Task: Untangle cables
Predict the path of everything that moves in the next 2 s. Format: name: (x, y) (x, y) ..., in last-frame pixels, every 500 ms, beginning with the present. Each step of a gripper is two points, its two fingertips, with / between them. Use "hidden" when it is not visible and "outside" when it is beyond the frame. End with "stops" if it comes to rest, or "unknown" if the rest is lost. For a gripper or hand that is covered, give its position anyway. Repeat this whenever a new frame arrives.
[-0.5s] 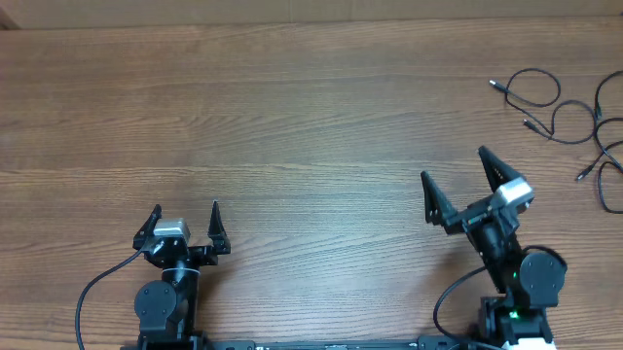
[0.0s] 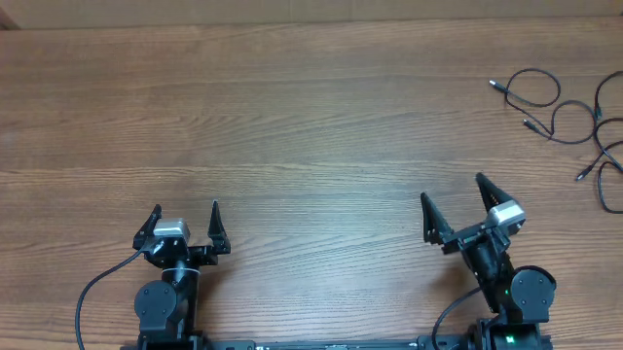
robot's right gripper: (426, 194)/(476, 175) (424, 207)/(474, 190) (433, 202)/(484, 190) stops

